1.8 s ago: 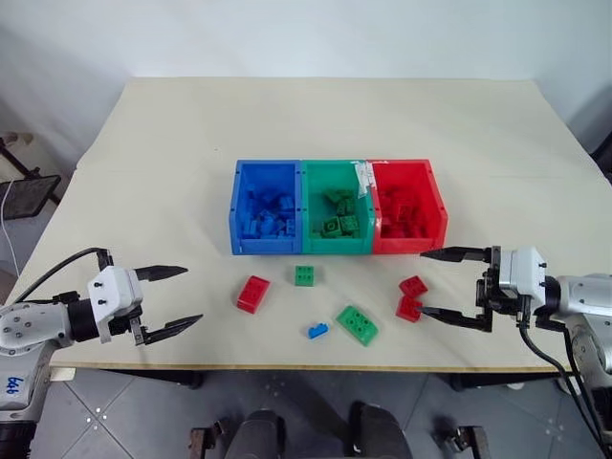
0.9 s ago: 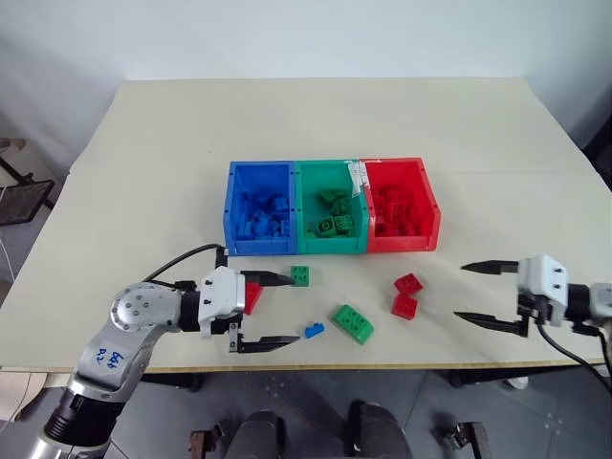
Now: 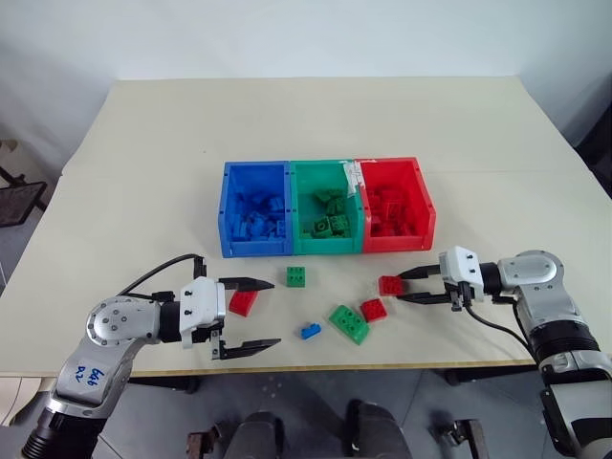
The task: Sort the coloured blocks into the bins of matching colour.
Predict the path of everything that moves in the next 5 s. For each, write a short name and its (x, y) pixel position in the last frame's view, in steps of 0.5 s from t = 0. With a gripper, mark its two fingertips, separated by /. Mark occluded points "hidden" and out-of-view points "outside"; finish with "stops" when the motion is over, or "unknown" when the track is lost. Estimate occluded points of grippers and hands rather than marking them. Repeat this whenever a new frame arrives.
small red square block: (390, 285) (402, 243) (382, 186) (389, 185) (381, 183) (384, 184) (382, 183) (379, 181) (380, 186) stops
small red square block: (373, 310) (377, 311) (378, 312) (383, 313) (377, 311) (380, 312) (392, 243) (399, 176) (389, 185) (392, 185) (394, 186)
left gripper: (275, 286)/(281, 339) (261, 250)/(279, 300) (243, 234)/(267, 279) (277, 271)/(283, 322) (274, 285)/(276, 338) (255, 288)/(260, 341) (256, 249)/(276, 294) (253, 246)/(276, 288) (256, 256)/(272, 305) (263, 278)/(272, 330) (261, 291)/(266, 345)
right gripper: (396, 276)/(396, 296) (413, 238)/(403, 258) (422, 174)/(397, 208) (472, 255)/(460, 300) (412, 274)/(417, 322) (367, 293)/(374, 325) (404, 236)/(389, 257) (405, 164)/(388, 184) (417, 207)/(400, 247) (394, 265)/(384, 309) (368, 300)/(363, 338)

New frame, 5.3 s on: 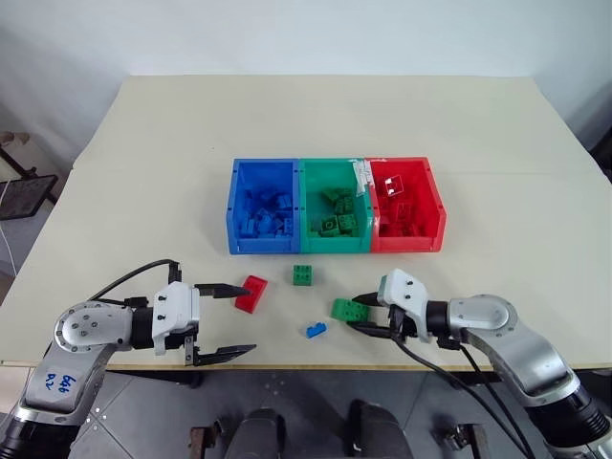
long green block: (350, 311) (340, 220) (325, 210) (315, 208) (319, 208) (325, 208) (328, 208) (331, 208) (326, 208) stops
small blue block: (316, 330) (311, 331) (312, 332) (310, 331) (312, 330) (317, 328) (321, 313) (290, 229) (266, 190) (265, 197) (265, 197)
left gripper: (251, 292)/(257, 345) (225, 244)/(251, 286) (207, 241)/(239, 278) (187, 257)/(210, 296) (252, 292)/(262, 339) (306, 315)/(313, 343) (317, 306)/(324, 318) (287, 226)/(294, 236) (260, 180)/(279, 200) (217, 219)/(240, 252) (225, 257)/(241, 299)
right gripper: (351, 299)/(346, 323) (354, 215)/(338, 234) (339, 186)/(324, 225) (399, 242)/(391, 292) (408, 276)/(408, 330) (405, 292)/(406, 348) (404, 295)/(403, 349) (408, 252)/(391, 301) (408, 226)/(384, 273) (399, 238)/(384, 287) (391, 251)/(385, 302)

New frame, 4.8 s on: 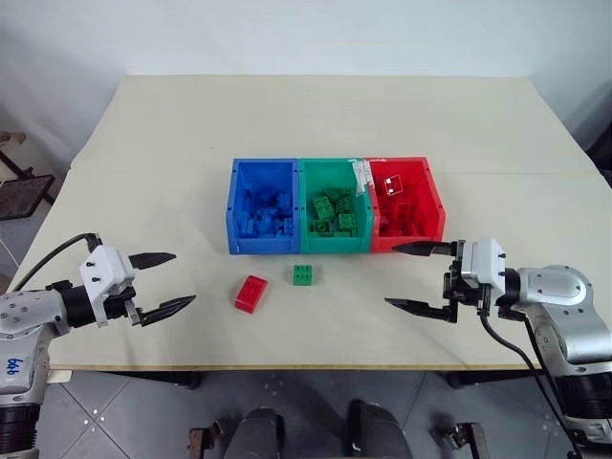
small green square block: (302, 275) (299, 275) (304, 276) (315, 252) (327, 227) (329, 220) (328, 219) (327, 219) (326, 219) (328, 219) (336, 219)
large red block: (251, 294) (249, 296) (251, 294) (252, 293) (254, 292) (251, 293) (251, 293) (250, 294) (250, 294) (293, 253) (382, 203)
left gripper: (177, 256)/(197, 296) (296, 259)/(307, 304) (310, 266)/(318, 302) (322, 231)/(338, 264) (335, 196)/(357, 226) (318, 180)/(344, 217) (226, 234)/(250, 273) (208, 287)/(232, 323) (236, 291)/(258, 310) (278, 255)/(295, 270) (367, 195)/(381, 215)
right gripper: (391, 248)/(383, 299) (392, 255)/(386, 307) (396, 271)/(388, 321) (417, 256)/(400, 303) (438, 240)/(412, 284) (439, 231)/(412, 274) (399, 241)/(386, 291) (379, 255)/(376, 306) (393, 266)/(389, 317) (414, 266)/(401, 315) (478, 253)/(439, 285)

